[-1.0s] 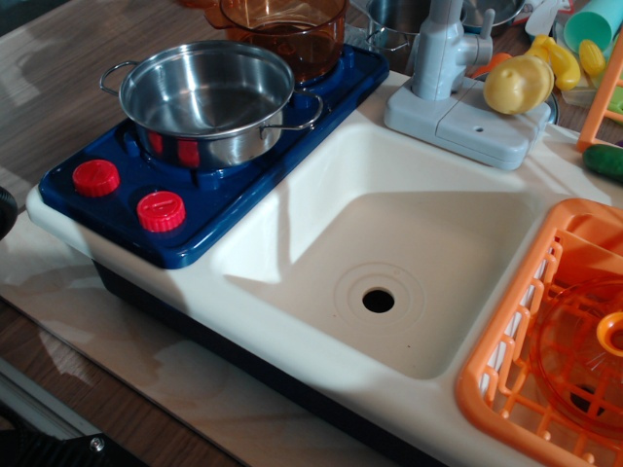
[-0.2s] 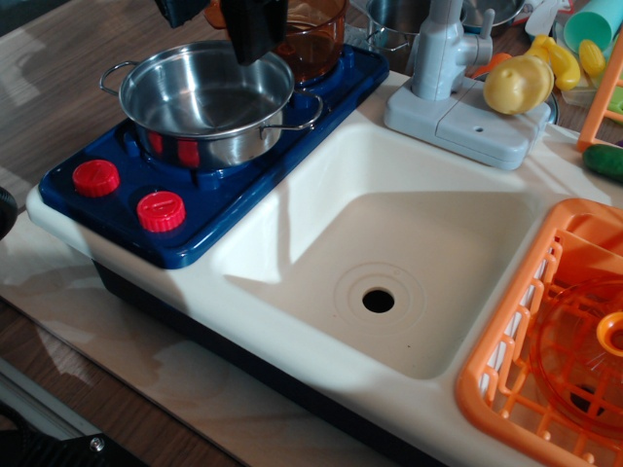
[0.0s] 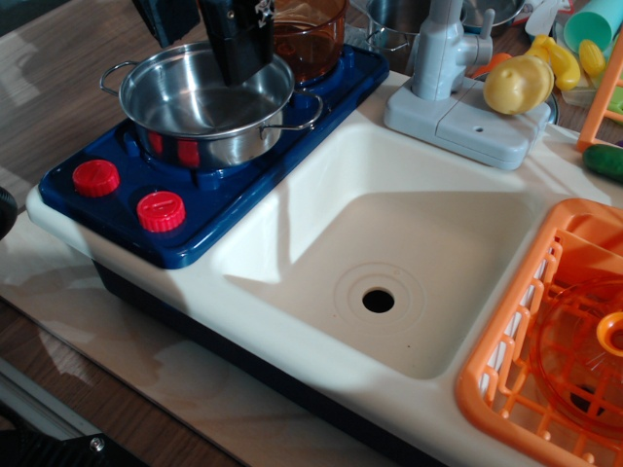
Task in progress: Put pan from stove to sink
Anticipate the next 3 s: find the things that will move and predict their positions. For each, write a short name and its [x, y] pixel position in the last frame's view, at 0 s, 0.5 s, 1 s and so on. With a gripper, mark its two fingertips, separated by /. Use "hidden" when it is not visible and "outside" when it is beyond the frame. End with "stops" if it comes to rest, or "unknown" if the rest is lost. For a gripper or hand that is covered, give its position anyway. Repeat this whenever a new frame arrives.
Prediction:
silver metal pan: [208, 105] [208, 105] [208, 105] [203, 108] [170, 118] [257, 121] [345, 124]
black robot gripper: [164, 47]/[232, 85] [190, 100]/[257, 143] [191, 132]/[256, 174] [196, 143]/[245, 180] [211, 154]/[235, 175] [314, 152]/[339, 171] [418, 151]/[443, 167]

